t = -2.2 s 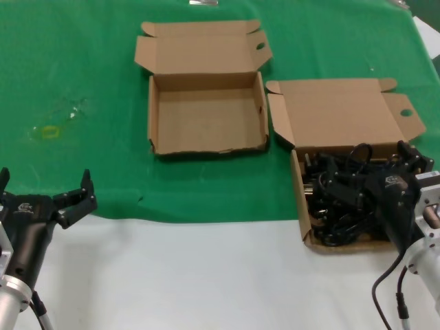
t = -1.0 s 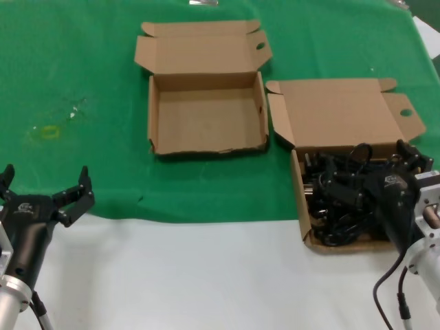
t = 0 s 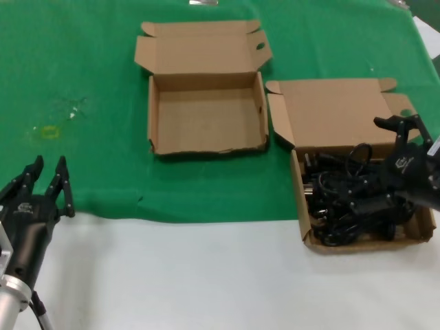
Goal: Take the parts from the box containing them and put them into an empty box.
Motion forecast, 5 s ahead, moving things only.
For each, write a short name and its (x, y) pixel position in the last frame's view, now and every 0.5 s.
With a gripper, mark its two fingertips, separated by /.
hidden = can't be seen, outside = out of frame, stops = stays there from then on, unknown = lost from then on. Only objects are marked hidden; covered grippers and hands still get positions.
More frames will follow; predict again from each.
black bundled power cord: (356, 181) (356, 181) (356, 181) (356, 181) (356, 181) (356, 181) (356, 176) (340, 151) (302, 121) (253, 105) (220, 99)
robot's left gripper: (33, 165)/(60, 164) (43, 163)/(51, 163) stops
robot's right gripper: (333, 181)/(376, 123) (356, 215)/(365, 145) (370, 213)/(363, 146) (373, 209)/(366, 146) (367, 203)/(361, 151) (361, 198)/(358, 169) (364, 190)/(363, 176) (353, 160)/(352, 150) (302, 126)/(302, 115) (253, 109)/(254, 99) (222, 105)/(222, 95)

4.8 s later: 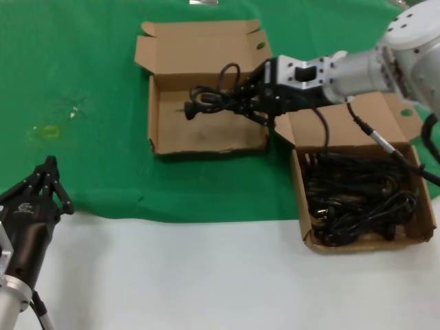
black bundled power cord: (228, 100) (211, 97) (205, 96) (202, 98) (210, 124) (211, 129) stops
robot's left gripper: (45, 163)/(50, 163) (45, 163)/(50, 163) (45, 163)/(50, 163) (45, 163)/(50, 163) (45, 163)/(50, 163) (45, 163)/(50, 163) (41, 163)/(54, 163) (25, 167)/(67, 165) (12, 171)/(77, 169) (4, 175)/(82, 173) (3, 175)/(83, 173)
robot's right gripper: (231, 106)/(232, 96) (215, 104)/(215, 94) (209, 102)/(210, 92) (205, 101)/(205, 91) (206, 111)/(207, 88) (207, 119)/(210, 79) (196, 147)/(205, 90) (173, 178)/(197, 123) (178, 184)/(218, 137) (218, 176)/(268, 143) (285, 166)/(346, 147)

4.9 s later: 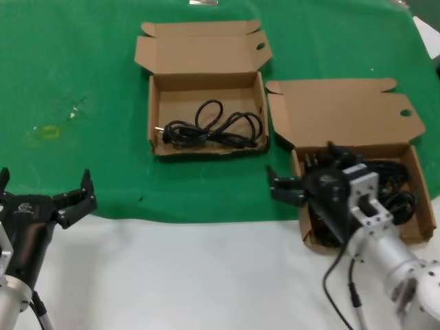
robot's right gripper: (270, 168)/(329, 146) (326, 162)/(393, 148) stops

